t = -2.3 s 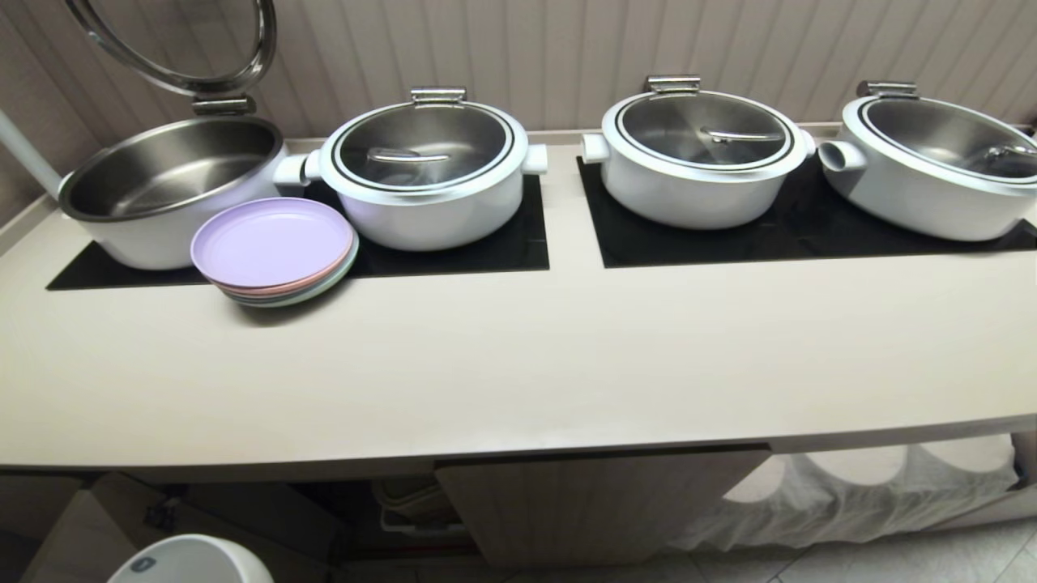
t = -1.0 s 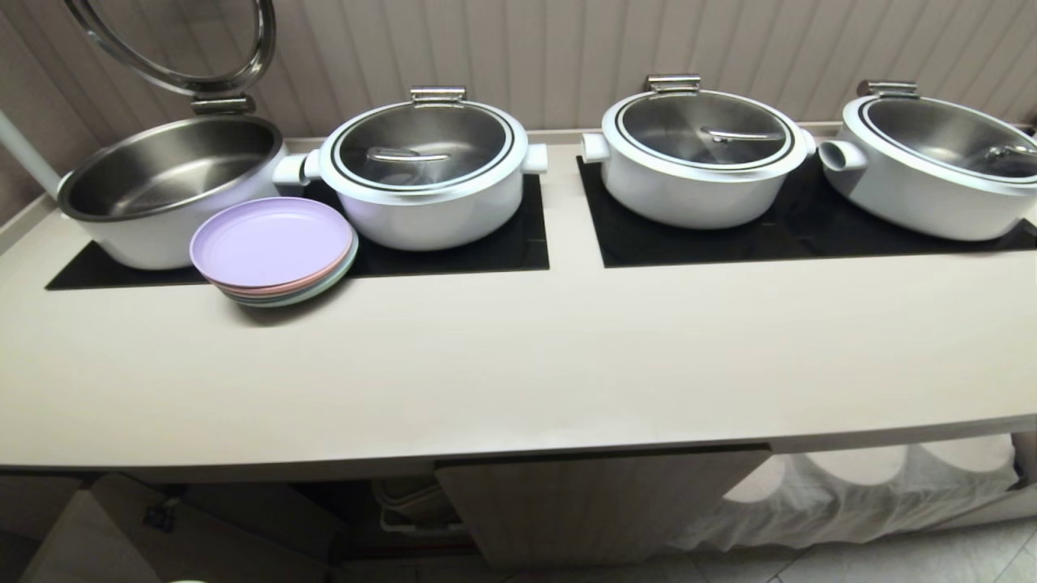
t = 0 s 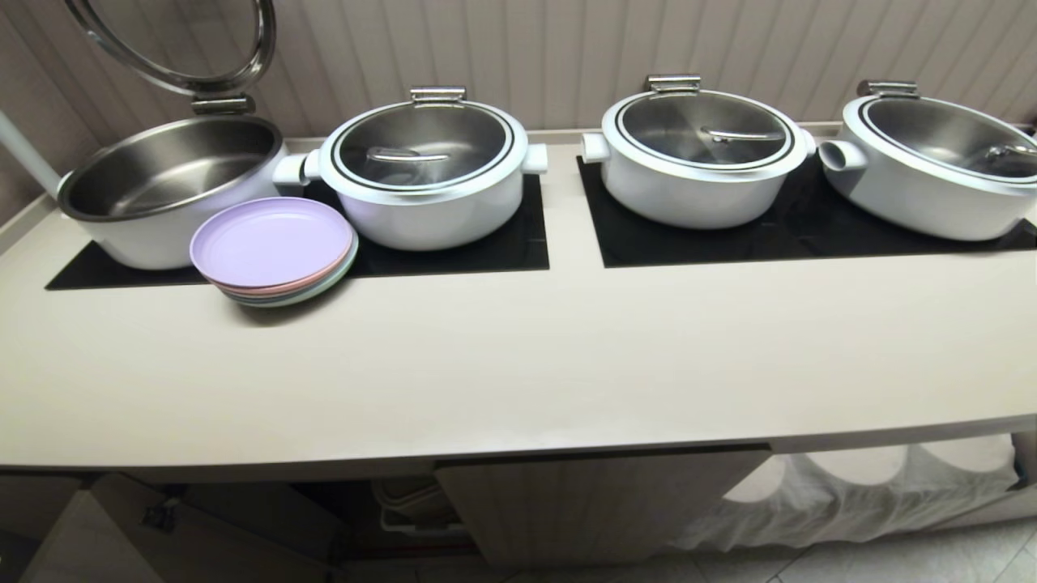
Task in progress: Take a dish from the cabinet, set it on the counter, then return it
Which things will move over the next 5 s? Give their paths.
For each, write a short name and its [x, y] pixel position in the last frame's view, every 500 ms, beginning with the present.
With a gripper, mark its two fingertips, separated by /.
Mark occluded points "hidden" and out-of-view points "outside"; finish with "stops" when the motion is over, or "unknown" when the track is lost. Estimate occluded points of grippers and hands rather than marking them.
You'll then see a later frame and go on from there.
white bowl: hidden hidden hidden hidden hidden [241, 546] [300, 468] [389, 352] [416, 326] stops
robot's left gripper: outside outside outside outside outside [154, 571]/[159, 572] [257, 429]/[262, 429] [352, 332]/[355, 331] [368, 327]/[372, 326] stops

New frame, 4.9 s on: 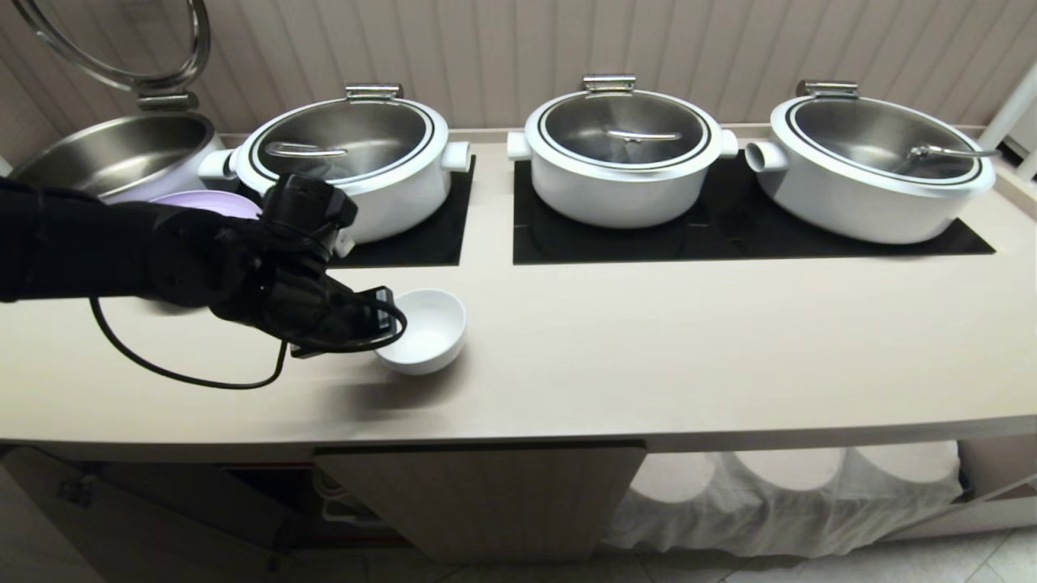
robot's left gripper: [371, 333]/[375, 332] [372, 331]/[379, 329] [356, 332]/[406, 319] [362, 329]/[430, 314] [362, 321]/[439, 305] [352, 327]/[437, 312] [372, 324]/[420, 314] [393, 326]/[395, 326] [363, 327]/[366, 326] [312, 339]/[315, 338] [280, 365]/[283, 365]

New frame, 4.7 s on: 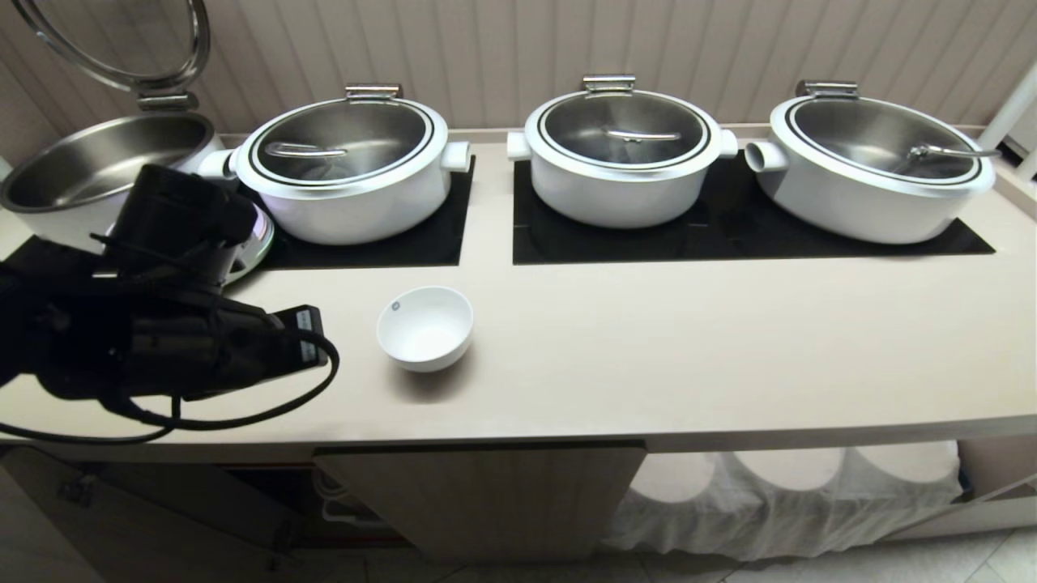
robot's left gripper: [299, 347]/[302, 347] [264, 374]/[267, 373] [247, 372]/[250, 371] [232, 369]/[235, 368] [168, 400]/[172, 399] [79, 457]/[83, 456] [29, 560]/[32, 560] outside outside outside outside

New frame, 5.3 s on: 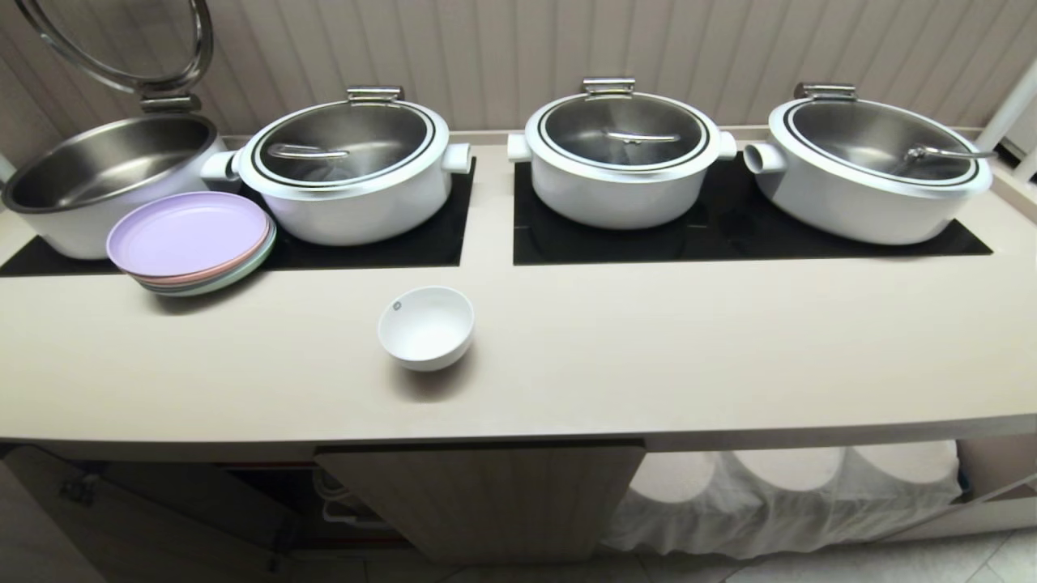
robot's left gripper: outside outside outside outside outside outside outside outside outside outside [70, 410]/[74, 410]

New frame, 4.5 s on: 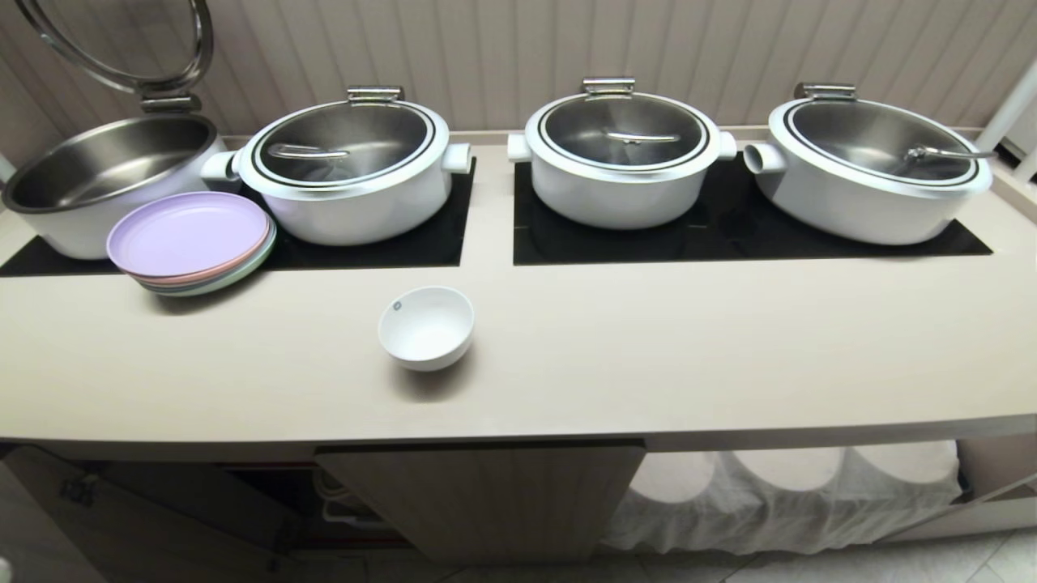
robot's left gripper: outside [79, 399]/[82, 399] [227, 310]/[230, 309] [306, 328]/[309, 328] [328, 315]/[360, 313] [313, 314]/[382, 311] [333, 311]/[411, 305] [346, 323]/[424, 314] [344, 332]/[424, 323] [348, 340]/[428, 329] [372, 337]/[405, 333]

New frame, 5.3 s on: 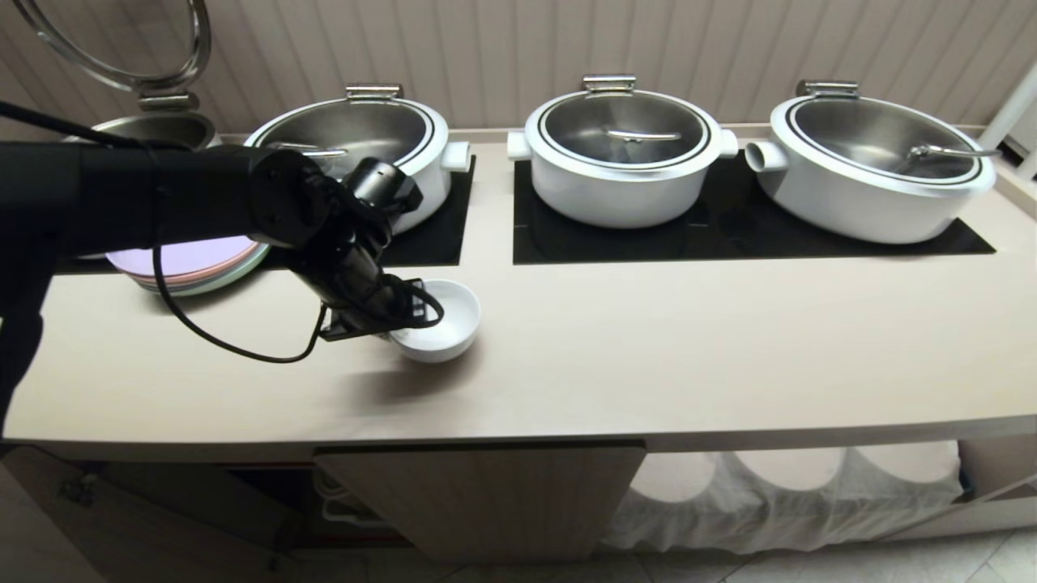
white bowl: [433, 321] [430, 321] [420, 332] [389, 347] [333, 405] [274, 475] [218, 538] [175, 580] [169, 581] stops
robot's left gripper: [381, 333]/[390, 332] [378, 333]/[387, 331] [366, 339]/[374, 337] [337, 347]/[345, 345] [275, 409]/[285, 406] [207, 479]/[218, 475] [143, 568]/[155, 564] outside outside outside outside

